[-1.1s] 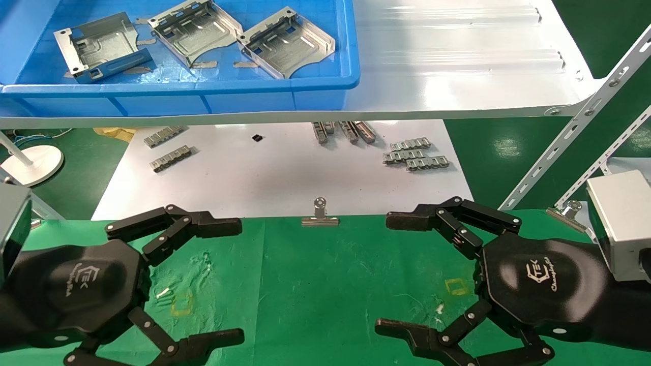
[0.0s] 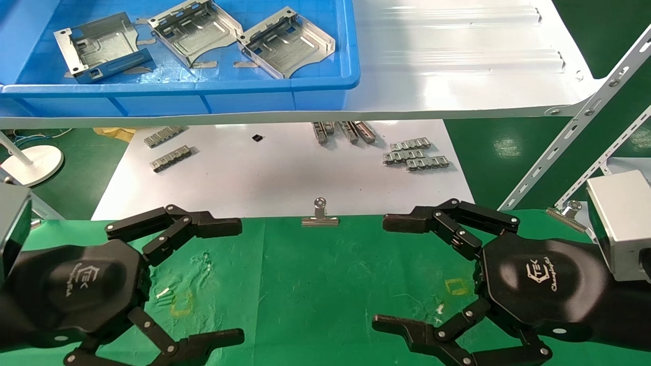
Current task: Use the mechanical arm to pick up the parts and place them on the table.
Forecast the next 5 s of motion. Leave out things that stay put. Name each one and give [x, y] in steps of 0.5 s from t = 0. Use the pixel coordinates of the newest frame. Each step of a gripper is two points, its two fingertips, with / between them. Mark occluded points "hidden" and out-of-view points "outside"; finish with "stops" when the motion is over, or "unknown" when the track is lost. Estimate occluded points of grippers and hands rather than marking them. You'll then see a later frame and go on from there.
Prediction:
stamped metal bracket: [195, 29] [195, 29] [195, 29] [195, 29] [195, 29] [195, 29] [197, 29] [212, 32] [204, 31] [187, 21] [195, 17]
stamped metal bracket: [287, 44] [287, 44] [287, 44] [287, 44] [287, 44] [287, 44] [287, 44] [288, 44] [284, 42] [275, 39] [274, 40]
blue plastic bin: [177, 45] [177, 45] [177, 45] [177, 45] [177, 45] [177, 45] [177, 45] [180, 45] [175, 43] [164, 40] [163, 40]
robot's left gripper: [239, 325]/[238, 236] [239, 325]/[238, 236] [239, 325]/[238, 236] [237, 303]/[233, 216] [228, 95]/[200, 40] [216, 14]/outside [208, 17]/outside [215, 38]/[187, 14] [194, 29]/[179, 17] [167, 4]/outside outside
robot's right gripper: [415, 311]/[416, 231] [408, 300]/[410, 237] [400, 281]/[402, 251] [399, 269]/[399, 262] [399, 267]/[399, 263] [399, 267]/[399, 263] [399, 267]/[399, 263] [399, 267]/[399, 263] [399, 268]/[399, 262] [400, 278]/[401, 253] [407, 298]/[408, 239]

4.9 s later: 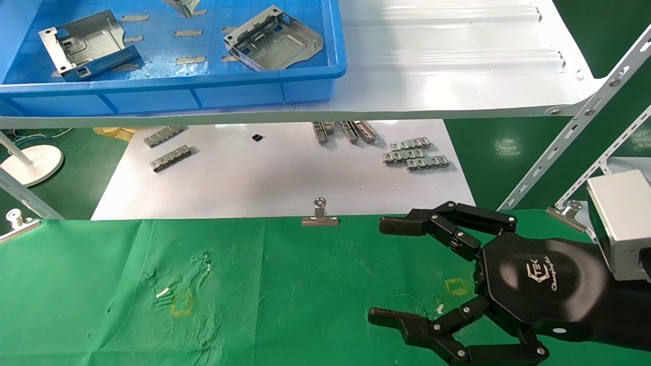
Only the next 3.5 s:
stamped metal bracket: [188, 0] [220, 83] [191, 271] [173, 308] [182, 299] [186, 295] stops
robot's left gripper: outside [204, 47]/[202, 39] [194, 210]/[194, 202] [176, 269]/[176, 262] [182, 264]/[182, 253] [190, 258]/[186, 232] [197, 265]/[192, 222] [217, 265]/[210, 215]
robot's right gripper: [405, 294]/[407, 241] [413, 309]/[414, 232] stops

